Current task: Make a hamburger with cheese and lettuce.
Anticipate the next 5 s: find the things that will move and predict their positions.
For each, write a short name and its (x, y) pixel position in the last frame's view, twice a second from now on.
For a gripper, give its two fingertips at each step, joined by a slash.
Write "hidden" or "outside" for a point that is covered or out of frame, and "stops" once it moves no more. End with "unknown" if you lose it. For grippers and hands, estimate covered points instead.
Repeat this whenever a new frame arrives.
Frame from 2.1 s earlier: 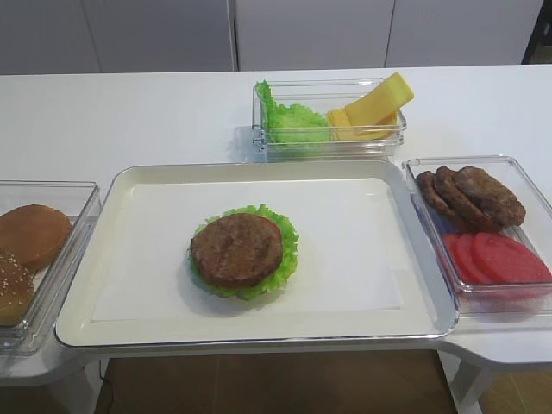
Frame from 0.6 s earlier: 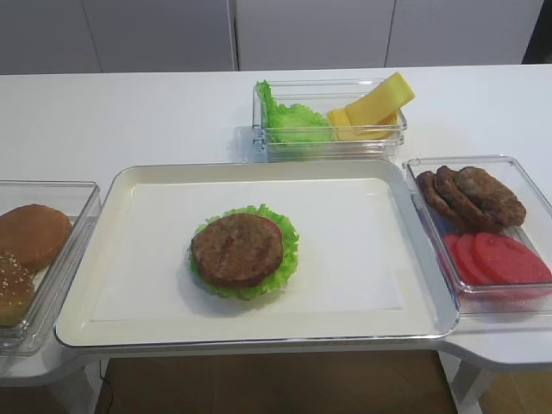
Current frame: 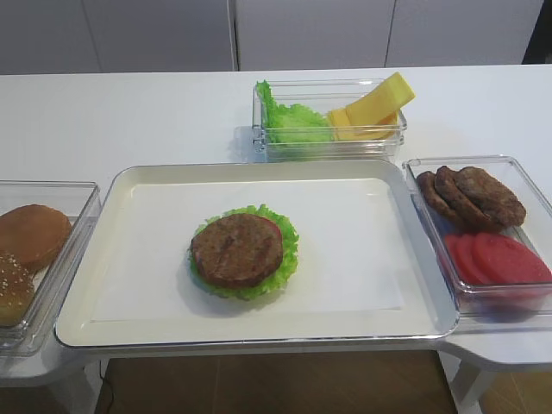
yellow cheese slice: (379, 103) (379, 103) (379, 103) (379, 103) (379, 103) (378, 104) (377, 105) (383, 96) (379, 76) (331, 92) (248, 154)
robot's right gripper: outside (502, 71)/outside (412, 45)/(450, 54) (391, 66)/(422, 76) (391, 70)/(414, 82) (393, 82)/(405, 89) (394, 82)/(396, 83) (394, 65)/(396, 66) (390, 21)/(391, 22) (333, 45)/(335, 46) (224, 106)/(226, 106)

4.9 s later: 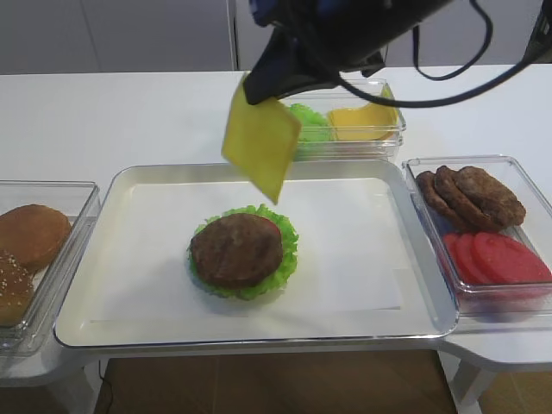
yellow cheese slice: (260, 140) (209, 197) (211, 236) (226, 245) (233, 241) (236, 242) (236, 242) (236, 243) (234, 245) (229, 248) (231, 248)
robot's right gripper: (249, 95)/(251, 96) (189, 156)/(192, 156) (199, 202)/(201, 201) (228, 209)/(230, 208) (230, 198)/(232, 198) (234, 195)/(236, 194) (232, 192)/(234, 192) (233, 201)/(235, 201) (235, 206)/(237, 205) (225, 207)/(227, 207) (235, 208)/(237, 207)

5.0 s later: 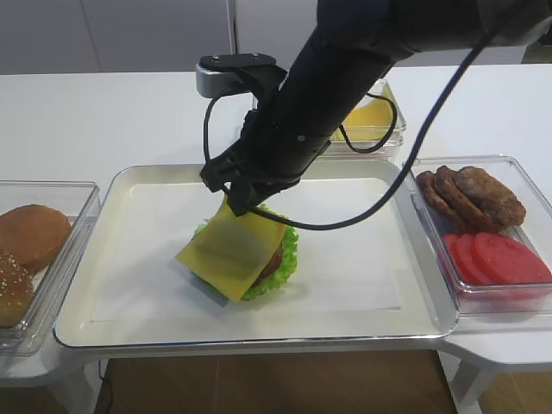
robot's right gripper: (235, 208)/(237, 207) (239, 207)/(241, 206) (240, 206)/(242, 204) (238, 210)/(264, 197) (262, 182)/(298, 169) (436, 120)/(478, 115) (533, 149)/outside outside outside stops

